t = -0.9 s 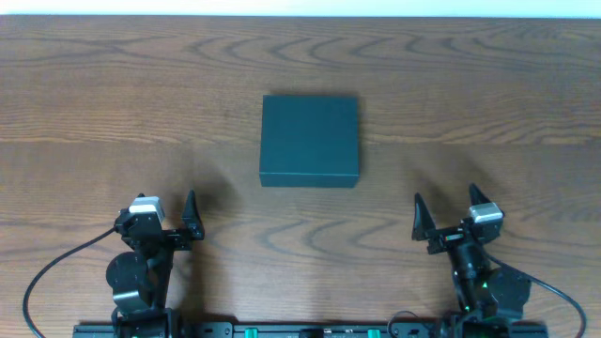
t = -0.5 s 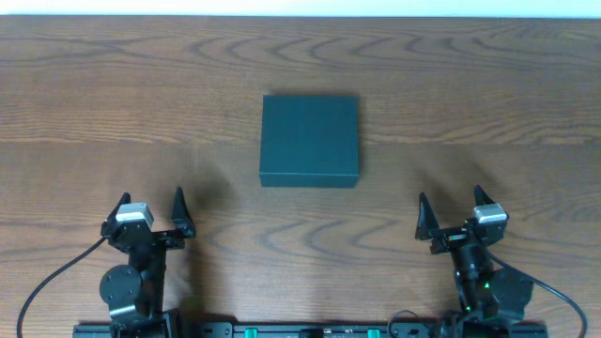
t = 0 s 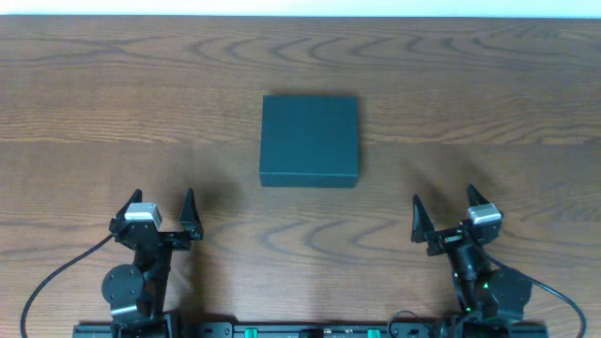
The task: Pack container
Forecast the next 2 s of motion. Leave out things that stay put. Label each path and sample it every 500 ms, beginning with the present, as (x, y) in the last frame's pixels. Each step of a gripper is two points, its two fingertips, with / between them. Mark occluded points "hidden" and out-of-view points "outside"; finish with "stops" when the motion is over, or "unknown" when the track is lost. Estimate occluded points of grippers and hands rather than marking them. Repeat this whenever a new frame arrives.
left gripper: (138, 190)/(191, 188) (138, 190)/(191, 188) (146, 188)/(198, 190) (154, 187)/(206, 192) (162, 186)/(213, 193)
right gripper: (415, 195)/(470, 184) (414, 196)/(468, 185) (419, 194)/(473, 186) (424, 192)/(479, 186) (429, 190)/(485, 187)

